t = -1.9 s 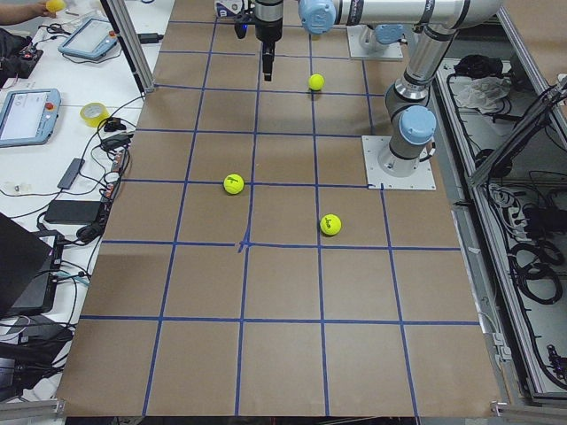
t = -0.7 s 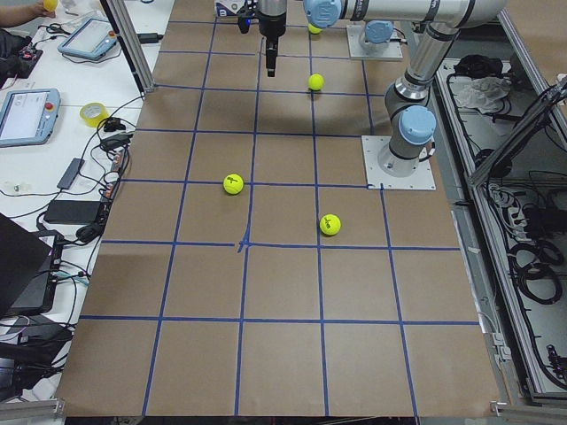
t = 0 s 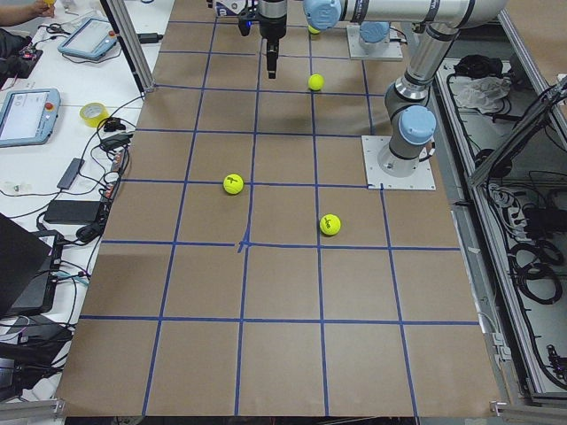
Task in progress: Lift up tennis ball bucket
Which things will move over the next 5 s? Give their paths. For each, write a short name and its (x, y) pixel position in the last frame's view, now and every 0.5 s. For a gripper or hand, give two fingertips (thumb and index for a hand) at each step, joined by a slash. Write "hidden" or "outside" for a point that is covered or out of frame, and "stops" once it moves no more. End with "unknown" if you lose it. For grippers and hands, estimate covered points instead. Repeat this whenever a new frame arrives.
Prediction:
clear tennis ball can: (229, 8) (229, 8) (230, 8) (230, 8) (228, 6) (226, 21) (226, 49) (228, 71) (235, 85) (241, 96) (242, 96)
left gripper: (210, 7)/(236, 4) (214, 12)/(239, 11) (217, 16)/(241, 15) (220, 16)/(241, 15) (217, 11)/(238, 11) (215, 25)/(236, 26) (214, 54)/(235, 55) (216, 75)/(237, 76) (221, 84)/(244, 86) (225, 92)/(250, 93) outside
right gripper: (272, 78)/(272, 73) (272, 78)/(272, 73) (272, 78)/(272, 73) (272, 79)/(272, 73) (270, 79)/(271, 74) (270, 83)/(270, 77) (271, 87)/(271, 82) (271, 91)/(271, 86) (271, 93)/(271, 87) (269, 95)/(269, 89) (260, 99)/(260, 92)

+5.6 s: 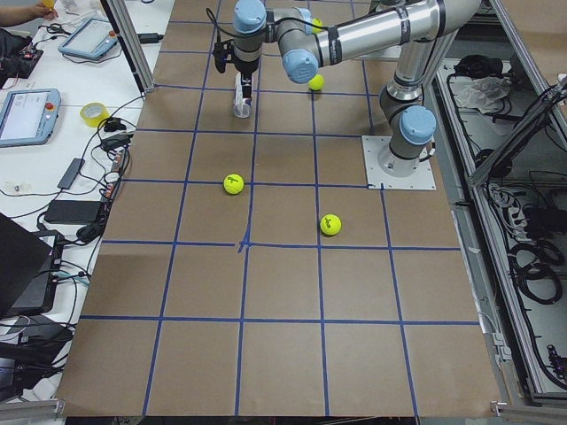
clear tennis ball can: (243, 96) (243, 96) (243, 96) (243, 95) (243, 94) (243, 92) (228, 87) (215, 84) (215, 87) (215, 90) (216, 92)
right gripper: (247, 104)/(247, 96) (242, 110)/(243, 101) (237, 116)/(239, 107) (238, 116)/(240, 109) (241, 115)/(242, 110) (242, 112)/(243, 108) (227, 96)/(227, 90) (214, 82)/(214, 77) (212, 80)/(214, 75) stops
human hand: (49, 9)/(55, 16) (35, 8)/(43, 17) (21, 7)/(31, 18) (20, 10)/(29, 20) (23, 14)/(29, 24) (32, 13)/(38, 21) (31, 13)/(37, 21) (25, 16)/(31, 22) (17, 22)/(23, 24) (10, 28)/(15, 25) (11, 32)/(17, 29)

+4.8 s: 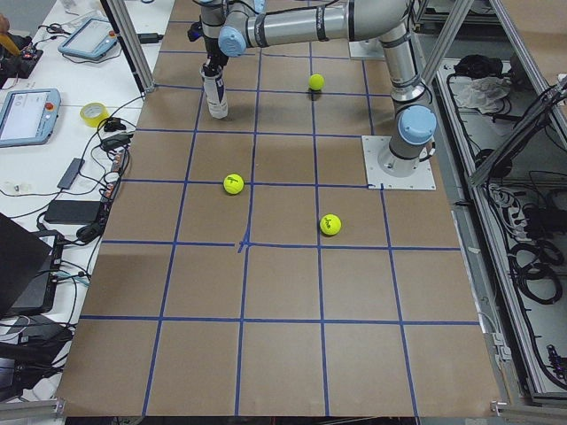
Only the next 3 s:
right gripper: (209, 77)/(213, 73) (213, 78)/(217, 73) (214, 72)/(219, 65) (214, 62)/(218, 54) (216, 55)/(220, 48) (234, 70)/(236, 63) (244, 77)/(244, 71)
human hand: (5, 32)/(10, 27) (22, 31)/(28, 32) (33, 32)/(41, 33) (36, 30)/(45, 29) (35, 25)/(45, 27) (32, 24)/(40, 28) (31, 24)/(38, 28)

